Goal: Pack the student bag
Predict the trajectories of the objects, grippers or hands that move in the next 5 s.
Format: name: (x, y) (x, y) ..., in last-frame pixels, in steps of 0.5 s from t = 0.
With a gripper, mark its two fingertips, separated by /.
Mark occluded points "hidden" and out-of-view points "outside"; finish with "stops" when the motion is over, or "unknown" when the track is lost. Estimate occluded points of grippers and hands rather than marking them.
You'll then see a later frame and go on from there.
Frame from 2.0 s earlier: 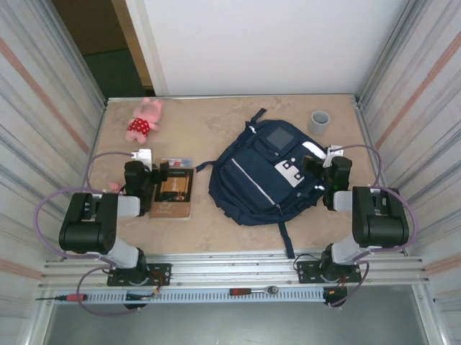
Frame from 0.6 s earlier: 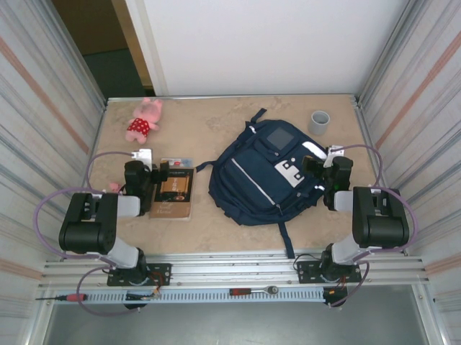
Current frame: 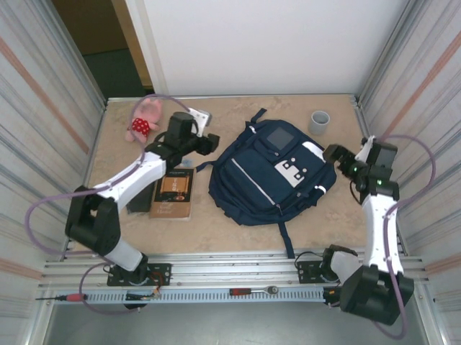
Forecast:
navy blue backpack: (270, 173) (270, 173) (265, 173) (251, 173) (251, 174) (251, 179) (247, 183) stops
left gripper: (219, 137)/(214, 150) (228, 158)/(226, 169) (225, 177)/(223, 186) (226, 190)/(222, 200) (207, 156)/(206, 166) (215, 180)/(211, 190) (227, 187)/(219, 199) (243, 204)/(240, 211) (256, 211)/(253, 218) (258, 215)/(256, 221) (260, 214)/(258, 218)
right gripper: (328, 146)/(323, 156) (310, 181)/(305, 189) (295, 181)/(290, 188) (284, 170)/(280, 179) (291, 174)/(286, 182) (285, 168)/(281, 176) (286, 161)/(280, 170) (297, 171)/(291, 180) (299, 176)/(293, 185) stops

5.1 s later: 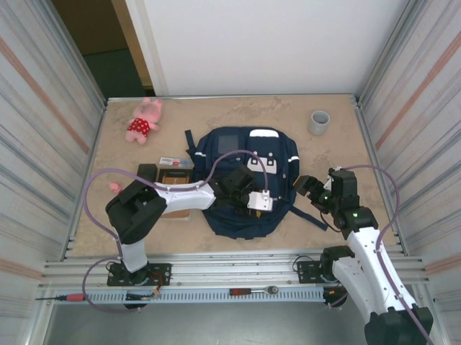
navy blue backpack: (246, 181) (237, 175) (224, 170) (224, 172) (224, 171) (227, 167) (230, 161) (232, 157) (233, 157) (236, 158) (238, 160)
left gripper: (260, 213)/(259, 217) (245, 180)/(243, 184) (219, 159)/(221, 165) (219, 159)/(221, 165) (220, 158)/(223, 164) (232, 156)/(234, 160) (249, 152)/(248, 156) (258, 149)/(256, 152) stops
right gripper: (299, 176)/(293, 185) (289, 176)/(286, 188) (280, 175)/(279, 186) (280, 167)/(272, 176) (276, 167)/(273, 173) (271, 171)/(268, 178) (263, 177)/(260, 185) (258, 179)/(256, 188) (259, 176)/(255, 185) (262, 173)/(268, 186) (265, 168)/(277, 184)

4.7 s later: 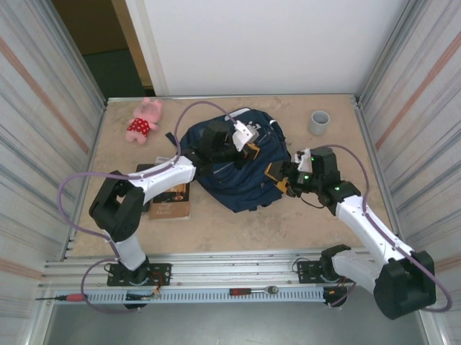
navy blue backpack: (237, 159) (239, 161) (240, 163) (238, 164) (234, 164) (232, 164) (231, 164) (233, 165) (238, 164) (243, 163) (250, 163)
left gripper: (259, 149)/(257, 153) (257, 148)/(257, 153) (246, 151)/(248, 157) (237, 169)/(237, 178) (243, 187)/(242, 198) (241, 186)/(239, 196) (235, 185)/(234, 195) (230, 184)/(231, 194) (232, 186)/(231, 195) (234, 187)/(232, 197) (228, 186)/(225, 195)
right gripper: (265, 171)/(277, 188) (266, 167)/(276, 181) (264, 164)/(273, 177) (259, 163)/(266, 175) (251, 160)/(257, 170) (245, 160)/(250, 168) (242, 163)/(247, 168) (244, 166)/(250, 172) (249, 167)/(259, 179) (253, 169)/(267, 186) (266, 159)/(274, 169)

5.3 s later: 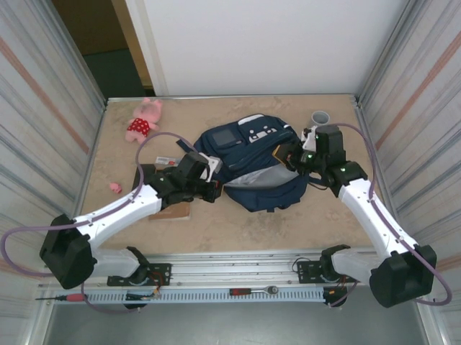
left gripper: (223, 185)/(221, 194) (225, 186)/(223, 194) (216, 171)/(215, 179) (207, 156)/(205, 163) (205, 156)/(205, 167) (223, 178)/(223, 188) (215, 171)/(215, 182) (184, 167)/(187, 178) (170, 174)/(173, 184) (166, 178)/(168, 188) (166, 179)/(168, 189)
right gripper: (274, 152)/(278, 157) (258, 169)/(263, 174) (260, 153)/(265, 157) (263, 134)/(268, 138) (256, 157)/(261, 162) (256, 187)/(269, 201) (256, 176)/(280, 191) (239, 176)/(261, 186) (223, 182)/(239, 191) (193, 174)/(200, 185) (183, 184)/(193, 193)

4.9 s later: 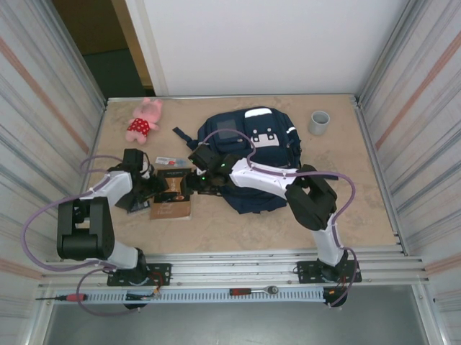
orange and black book: (172, 193) (179, 193) (180, 193) (181, 192) (184, 190) (186, 189) (189, 173) (218, 146) (237, 137) (244, 134) (248, 133)
left gripper: (165, 179)/(168, 189) (169, 180)/(171, 190) (168, 183)/(163, 200) (170, 186)/(161, 202) (176, 187)/(164, 198) (179, 192)/(171, 199) (188, 178)/(184, 184) (209, 159)/(204, 162) (226, 151)/(221, 150) (232, 148)/(227, 147) (235, 147)/(230, 146)
right gripper: (181, 184)/(192, 193) (192, 185)/(204, 193) (194, 183)/(202, 198) (196, 183)/(201, 200) (200, 184)/(202, 199) (201, 184)/(202, 199) (207, 170)/(206, 181) (240, 156)/(249, 156) (255, 158)/(273, 149) (250, 157)/(262, 151) (249, 156)/(258, 152)

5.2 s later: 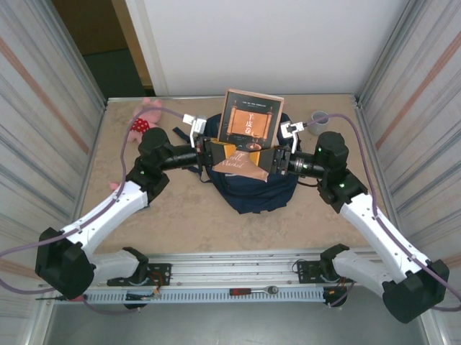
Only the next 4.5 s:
orange and black book: (249, 134) (271, 147) (246, 186) (241, 191) (247, 179) (255, 168) (270, 164) (290, 164) (303, 164) (319, 161)
left gripper: (236, 147)/(231, 147) (227, 163)/(217, 152) (221, 190)/(216, 171) (224, 199)/(226, 184) (223, 184)/(220, 172) (227, 176)/(219, 159) (238, 179)/(230, 164) (249, 185)/(245, 183) (256, 184)/(254, 189) (253, 162)/(251, 166)
right gripper: (249, 155)/(258, 152) (270, 167)/(276, 162) (264, 199)/(268, 192) (259, 201)/(263, 194) (262, 192)/(270, 184) (269, 181)/(277, 175) (282, 174)/(288, 172) (297, 173)/(302, 174) (307, 174)/(311, 176) (320, 170)/(324, 173)

